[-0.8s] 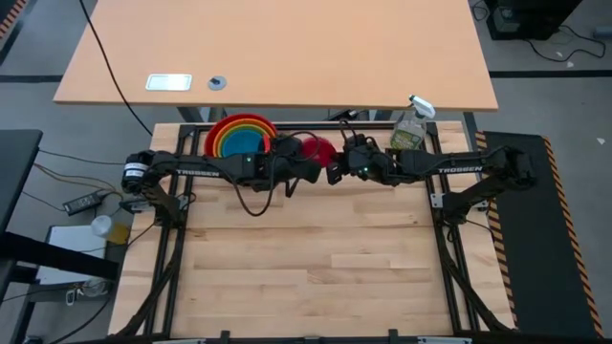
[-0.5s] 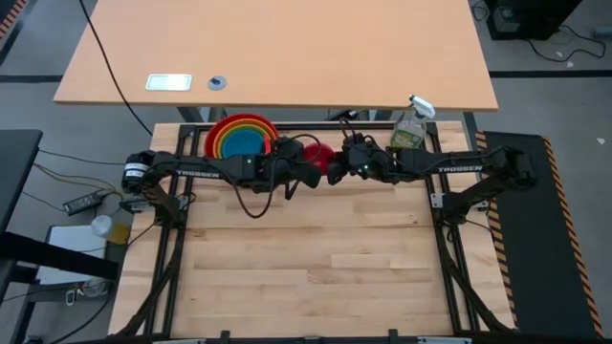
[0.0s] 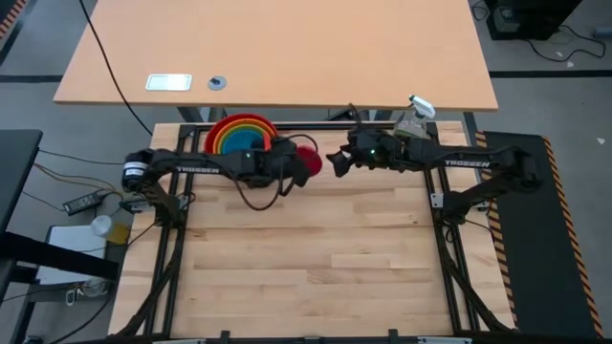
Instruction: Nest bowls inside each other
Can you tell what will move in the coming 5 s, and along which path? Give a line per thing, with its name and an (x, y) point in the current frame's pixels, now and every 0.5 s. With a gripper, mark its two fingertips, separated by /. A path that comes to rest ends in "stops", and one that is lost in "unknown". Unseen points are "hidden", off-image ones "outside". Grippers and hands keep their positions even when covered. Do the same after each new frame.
small pink bowl: (304, 161) (278, 152) (243, 142) (243, 149) stops
robot's left gripper: (291, 153)/(292, 153) (268, 141)/(269, 141) (234, 139)/(234, 139) (231, 144)/(234, 145) (224, 138)/(239, 144) (236, 142)/(247, 149) (237, 151)/(241, 153) (227, 149)/(228, 149) (230, 155)/(230, 156) (236, 168)/(238, 170) (236, 168)/(238, 171)
robot's right gripper: (326, 157)/(339, 149) (350, 145)/(364, 138) (351, 145)/(365, 138) (342, 148)/(355, 142) (345, 145)/(358, 141) (358, 154)/(365, 149) (372, 156)/(373, 155) (386, 153)/(384, 153) (389, 157)/(386, 154) (379, 166)/(380, 159) (378, 168)/(380, 159)

